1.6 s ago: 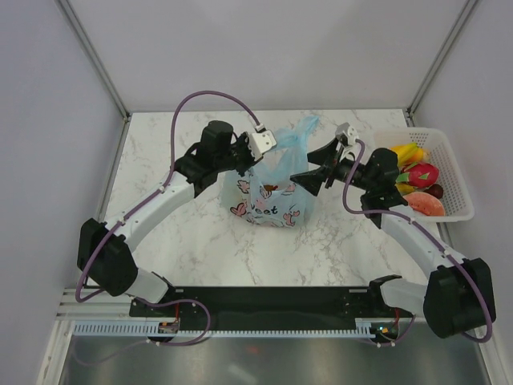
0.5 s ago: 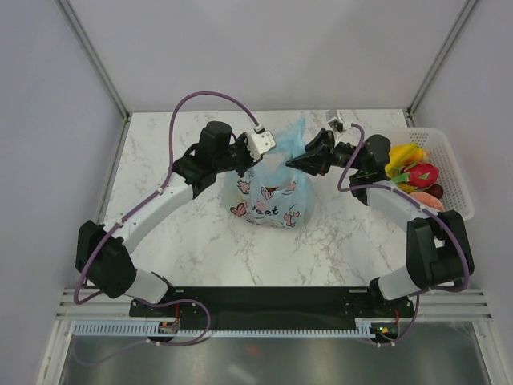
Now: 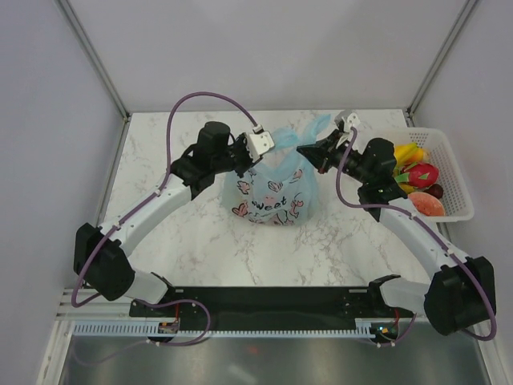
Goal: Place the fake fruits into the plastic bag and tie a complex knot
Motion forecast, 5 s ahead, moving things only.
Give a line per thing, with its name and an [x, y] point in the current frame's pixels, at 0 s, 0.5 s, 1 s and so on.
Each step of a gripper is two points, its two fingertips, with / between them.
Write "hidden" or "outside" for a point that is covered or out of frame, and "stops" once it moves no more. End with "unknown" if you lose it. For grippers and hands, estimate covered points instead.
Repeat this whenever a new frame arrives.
light blue printed plastic bag: [273, 180] [273, 184] [274, 188] [274, 188] [274, 190] [273, 191] [272, 192] [272, 192] [272, 192] [275, 188] [277, 185]
left gripper: [259, 161]/[257, 164] [260, 166]/[258, 169] [260, 172]/[259, 174] [261, 173]/[259, 176] [261, 174]/[259, 176] [261, 176]/[260, 178] [263, 177]/[261, 180] [263, 177]/[261, 179] [263, 173]/[261, 175] [269, 166]/[268, 168] [277, 161]/[275, 163]
right gripper: [297, 148]/[297, 150] [301, 155]/[300, 158] [305, 163]/[303, 166] [304, 156]/[302, 158] [299, 153]/[299, 156] [290, 156]/[288, 159] [299, 150]/[284, 161] [299, 152]/[283, 169] [286, 163]/[281, 169] [289, 162]/[288, 164] [295, 160]/[294, 162]

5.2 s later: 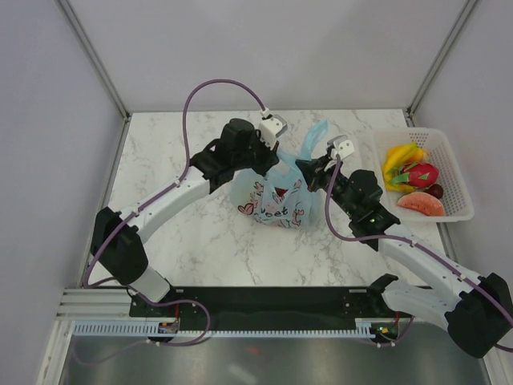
left gripper: [280, 160]/[278, 162] [282, 156]/[281, 159] [287, 155]/[285, 158] [296, 163]/[294, 166] [297, 162]/[295, 165] [292, 161]/[291, 165] [277, 152]/[286, 160] [274, 142]/[287, 149] [299, 129]/[302, 133] [314, 127]/[317, 132] [321, 124]/[322, 128]

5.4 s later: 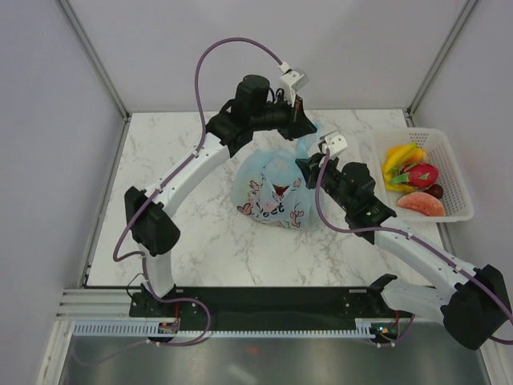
light blue printed plastic bag: [277, 184] [276, 184] [277, 186] [277, 187] [277, 187] [277, 187] [276, 187] [276, 190] [278, 197] stops
left gripper: [317, 128]/[317, 131] [296, 141]/[296, 143] [291, 140]/[294, 147] [298, 130]/[303, 138] [313, 122]/[315, 126] [315, 127]/[317, 130] [301, 133]/[301, 135] [285, 148]/[285, 150] [280, 168]/[279, 171] [282, 176]/[281, 179] [287, 178]/[287, 180]
right gripper: [297, 159]/[295, 161] [294, 158]/[293, 160] [295, 160]/[293, 162] [296, 161]/[295, 163] [296, 161]/[295, 164] [296, 161]/[295, 164] [295, 161]/[294, 164] [292, 162]/[291, 164] [292, 171]/[291, 173] [294, 172]/[293, 175] [297, 170]/[295, 173]

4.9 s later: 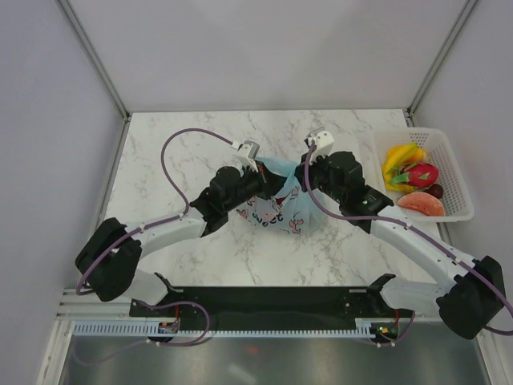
light blue printed plastic bag: [281, 197] [284, 197] [287, 197] [290, 197] [293, 197] [296, 197] [299, 197] [302, 197] [306, 197] [309, 197] [312, 197]
left gripper: [287, 178]/[286, 180] [290, 177]/[290, 180] [294, 176]/[293, 179] [297, 176]/[296, 178] [300, 175]/[300, 177] [304, 174]/[303, 176] [307, 173]/[307, 176] [310, 172]/[310, 175] [314, 171]/[314, 174] [317, 171]/[317, 173] [321, 170]/[320, 172]
right gripper: [297, 170]/[295, 173] [300, 170]/[298, 173] [303, 169]/[302, 173] [307, 169]/[305, 173] [310, 169]/[309, 172] [314, 169]/[312, 172] [317, 168]/[316, 172] [321, 168]/[320, 172] [324, 168]/[323, 171] [327, 167]/[327, 171] [331, 167]/[330, 171]

